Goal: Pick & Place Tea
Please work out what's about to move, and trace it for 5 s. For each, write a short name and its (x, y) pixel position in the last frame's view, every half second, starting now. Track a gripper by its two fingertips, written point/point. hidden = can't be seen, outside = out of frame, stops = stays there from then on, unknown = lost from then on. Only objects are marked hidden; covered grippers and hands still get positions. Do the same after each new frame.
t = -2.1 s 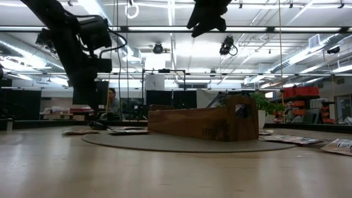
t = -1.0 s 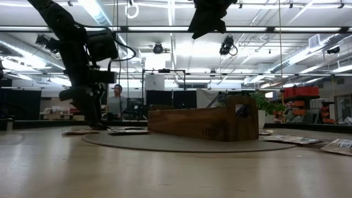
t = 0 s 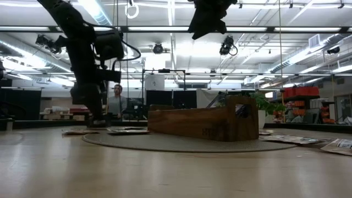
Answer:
black tea packet: (99, 122) (124, 82) (145, 47) (153, 36) (157, 29) (157, 29) (161, 28) (181, 29) (205, 16) (218, 13) (217, 45)
robot's left gripper: (102, 118)/(102, 118) (131, 70)/(131, 70) (146, 42)/(146, 42) (153, 29)/(153, 29) (154, 26)/(154, 26) (154, 26)/(154, 27) (154, 26)/(154, 27) (154, 16)/(155, 12) outside (139, 6)/outside (116, 3)/outside
robot's right gripper: (189, 33)/(193, 39) (178, 16)/(182, 26) (179, 12)/(182, 23) (168, 13)/(170, 25) (163, 18)/(166, 31) (160, 27)/(162, 35) (161, 30)/(161, 30) (186, 25)/(186, 25) (208, 13)/(208, 13) (221, 9)/(221, 9) (220, 39)/(220, 39)

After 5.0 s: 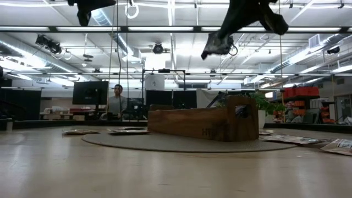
black tea packet: (217, 45) (216, 80) (216, 87) (216, 94) (218, 103) (218, 101) (217, 97) stops
robot's left gripper: (116, 3)/outside (112, 7)/(112, 1) (112, 8)/(112, 2) (112, 8)/(112, 2) (111, 10)/(111, 4) (111, 10)/(111, 4) (111, 10)/(111, 4) (111, 10)/(111, 5) (111, 13)/(110, 7) stops
robot's right gripper: (220, 39)/(220, 39) (220, 75)/(220, 75) (226, 88)/(226, 88) (222, 92)/(222, 92) (220, 102)/(220, 102) (219, 100)/(222, 102) (212, 67)/(224, 76) (220, 28)/(230, 41) outside/(237, 8) outside outside

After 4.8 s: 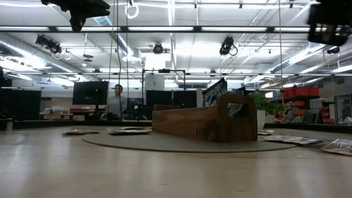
tan paper tea packet: (342, 147) (342, 147) (342, 147) (342, 147) (341, 144) (339, 142) (337, 129) (322, 63) (289, 15) (243, 4) (215, 4)
robot's left gripper: (110, 14)/(110, 8) (113, 18)/(113, 12) (116, 18)/(117, 13) (117, 17)/(117, 11) (117, 17)/(117, 11) (117, 17)/(117, 11) (117, 17)/(117, 11) (118, 13)/(118, 6) (123, 20)/(123, 13) (143, 13)/(142, 5) (167, 15)/outside
robot's right gripper: (317, 2)/(311, 26) outside outside outside outside outside outside outside outside outside outside

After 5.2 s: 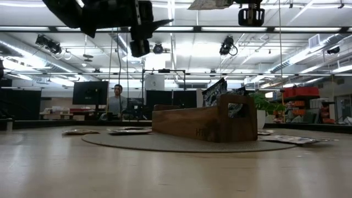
tan paper tea packet: (209, 3) (206, 3) (203, 1) hidden hidden hidden hidden hidden hidden (199, 49) (195, 74)
robot's left gripper: (173, 20)/outside (198, 12)/outside (197, 5)/(197, 3) outside outside outside outside outside outside outside outside
robot's right gripper: (231, 1)/(231, 1) outside outside outside outside outside outside outside (212, 10)/(212, 10) (204, 47)/(204, 47) (195, 66)/(195, 66)

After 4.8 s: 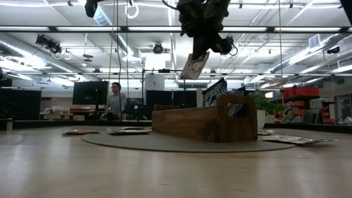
tan paper tea packet: (195, 65) (196, 87) (197, 93) (204, 97) (206, 103) (207, 105) (210, 107) stops
printed foil tea packet: (297, 140) (297, 140) (297, 140) (298, 140) (301, 141) (304, 141) stops
robot's left gripper: outside outside outside outside outside outside outside outside outside outside (115, 0)/outside
robot's right gripper: (195, 59)/(195, 59) (196, 79)/(196, 79) (197, 85)/(197, 85) (200, 85)/(200, 85) (205, 98)/(205, 98) (204, 98)/(204, 98) (204, 103)/(205, 104) (202, 88)/(209, 91) (176, 12)/(182, 25) (215, 8)/(218, 25) (289, 64)/(286, 79)

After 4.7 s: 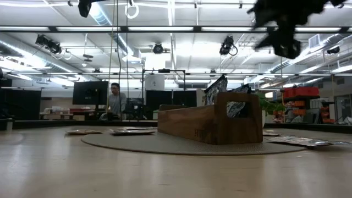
printed foil tea packet: (306, 141) (306, 141) (306, 141) (304, 141) (304, 141) (302, 141) (300, 141) (300, 136) (299, 116) (277, 77) (240, 31)
robot's left gripper: outside (115, 1)/outside (114, 3)/(115, 2) (114, 4)/(114, 3) (114, 5)/(114, 3) (113, 7)/(114, 5) (113, 7)/(114, 6) (113, 7)/(114, 5) (113, 7)/(114, 5) (115, 4)/(115, 2) (135, 17)/(138, 2)
robot's right gripper: (251, 35)/(254, 51) (293, 82)/(290, 94) (297, 121)/(294, 127) (298, 136)/(294, 140) (283, 120)/(277, 122) (293, 130)/(278, 128) (294, 143)/(281, 140) (292, 140)/(292, 140) (288, 112)/(288, 112) (278, 71)/(278, 71) (236, 32)/(236, 32)

